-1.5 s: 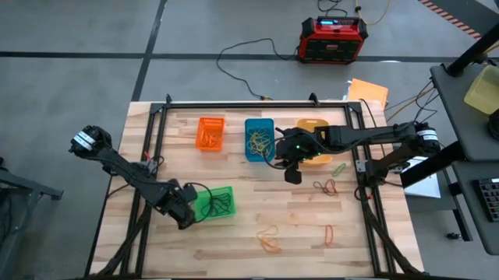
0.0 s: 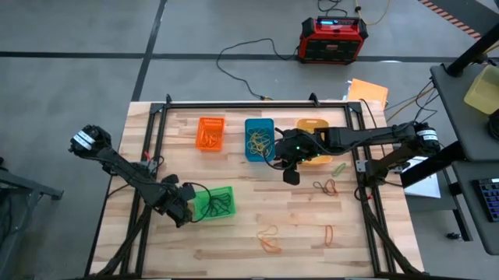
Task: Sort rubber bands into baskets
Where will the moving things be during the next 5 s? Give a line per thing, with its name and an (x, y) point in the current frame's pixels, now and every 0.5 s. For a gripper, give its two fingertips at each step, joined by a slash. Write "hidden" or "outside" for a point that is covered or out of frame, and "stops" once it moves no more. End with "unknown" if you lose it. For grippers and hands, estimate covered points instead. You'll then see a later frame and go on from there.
green rubber band: hidden hidden (212, 174) (227, 170) (245, 166) (253, 166) (255, 163) hidden hidden (313, 146) hidden
robot's left gripper: (185, 200)/(185, 200) (188, 188)/(188, 188) (201, 165)/(201, 165) (229, 161)/(229, 161) (246, 160)/(246, 160) (253, 162)/(253, 162) (252, 160)/(252, 162) (241, 153)/(244, 162) (238, 153)/(242, 162) (238, 153)/(242, 162) (230, 166)/(233, 175)
robot's right gripper: (273, 165)/(274, 161) (269, 167)/(269, 163) (258, 161)/(258, 156) (257, 167)/(257, 161) (252, 173)/(252, 161) (244, 173)/(243, 163) (244, 168)/(244, 167) (280, 139)/(280, 139) (312, 131)/(313, 131) (309, 132)/(313, 129) (297, 138)/(302, 134)

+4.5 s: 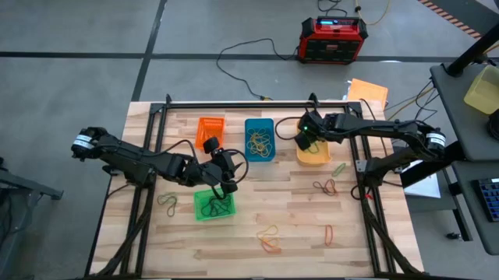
green rubber band: (166, 199) (166, 199) (166, 199) (166, 199) (166, 199) (166, 199) (166, 199) hidden hidden hidden (245, 177)
black rubber band: (169, 205) (169, 205) (169, 205) (169, 205) (169, 205) (169, 205) (169, 205) hidden hidden hidden (185, 195)
robot's left gripper: (238, 153)/(242, 162) (230, 166)/(233, 175) (196, 177)/(199, 186) (179, 187)/(183, 195) (175, 193)/(180, 198) (173, 192)/(178, 197) (173, 193)/(174, 194) (180, 189)/(180, 189) (182, 173)/(182, 173) (211, 172)/(211, 172) (238, 180)/(238, 180)
robot's right gripper: (309, 132)/(313, 129) (297, 138)/(302, 134) (287, 152)/(289, 147) (286, 152)/(289, 148) (288, 154)/(291, 150) (288, 154)/(290, 150) (287, 154)/(290, 150) (287, 154)/(290, 150) (287, 154)/(290, 150) (273, 159)/(275, 154) (268, 173)/(269, 163)

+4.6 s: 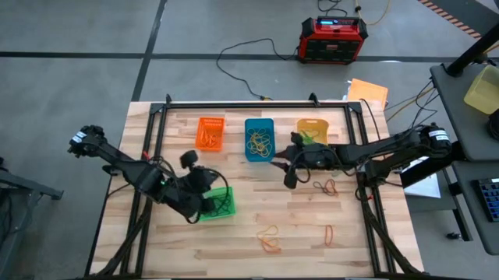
green rubber band: hidden (245, 177) (250, 175) (255, 173) (260, 170) (261, 168) hidden hidden hidden (308, 143) (308, 143)
robot's left gripper: (218, 175)/(218, 175) (243, 180)/(243, 180) (255, 173)/(255, 173) (259, 173)/(259, 173) (257, 173)/(258, 174) (250, 162)/(253, 173) (248, 161)/(251, 173) (247, 162)/(251, 173) (248, 168)/(251, 180) (262, 198)/(263, 210) (271, 217)/(271, 229)
robot's right gripper: (270, 162)/(271, 157) (269, 176)/(269, 164) (260, 180)/(260, 166) (248, 178)/(248, 165) (249, 172)/(249, 171) (264, 157)/(264, 157) (316, 133)/(316, 133) (310, 137)/(314, 134) (305, 139)/(313, 133) (295, 166)/(300, 156) (299, 196)/(302, 186)

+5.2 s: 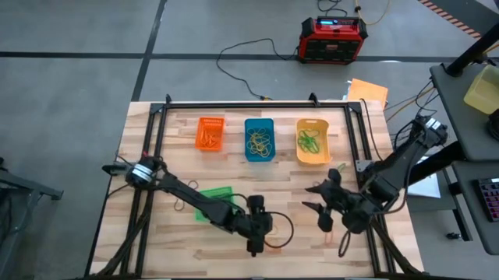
robot's left gripper: (271, 218)/(270, 230) (270, 227)/(270, 238) (269, 227)/(269, 234) (271, 227)/(271, 227) (273, 215)/(273, 215) (276, 222)/(276, 222) (279, 222)/(280, 231) (276, 220)/(278, 228) (276, 222)/(276, 222) (275, 216)/(275, 216) (270, 205)/(270, 205)
robot's right gripper: (303, 202)/(306, 191) (301, 207)/(303, 196) (300, 208)/(303, 197) (299, 207)/(302, 196) (297, 208)/(300, 196) (294, 211)/(296, 200) (297, 209)/(300, 198) stops

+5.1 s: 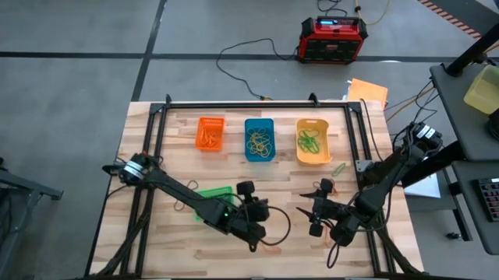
robot's left gripper: (268, 200)/(268, 200) (258, 172)/(258, 172) (261, 142)/(261, 142) (261, 127)/(261, 127) (252, 135)/(252, 135) (229, 153)/(229, 153) (228, 154)/(228, 154) (229, 155)/(229, 155) (233, 156)/(233, 156) stops
robot's right gripper: (297, 207)/(300, 196) (292, 193)/(296, 183) (288, 166)/(293, 157) (287, 157)/(292, 148) (286, 172)/(290, 163) (311, 193)/(318, 187) (317, 190)/(323, 183) (318, 193)/(323, 185) (318, 192)/(320, 188) (306, 188)/(306, 188) (309, 184)/(309, 184)

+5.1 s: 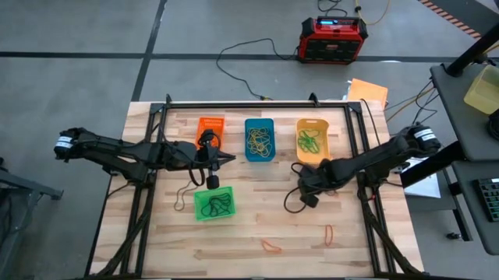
black rubber band: hidden hidden hidden hidden hidden (280, 193) (279, 185) (272, 183) (268, 185) (267, 186) (265, 189)
red-orange rubber band: (331, 187) (331, 187) (331, 187) (327, 188) (306, 193) (285, 197) (277, 194) stops
robot's left gripper: (236, 158)/(236, 158) (236, 158)/(236, 158) (236, 158)/(236, 158) (236, 158)/(236, 158) (236, 158)/(236, 158) (239, 163)/(239, 163) (246, 167)/(246, 170) (252, 169)/(252, 176) (264, 175)/(263, 188) (271, 185)/(269, 195) (269, 190)/(269, 190)
robot's right gripper: (311, 186)/(312, 185) (313, 191)/(319, 182) (314, 193)/(318, 186) (315, 190)/(315, 190) (314, 186)/(314, 185) (283, 191)/(283, 191) (278, 182)/(278, 182) (273, 181)/(273, 181) (265, 182)/(265, 181) stops

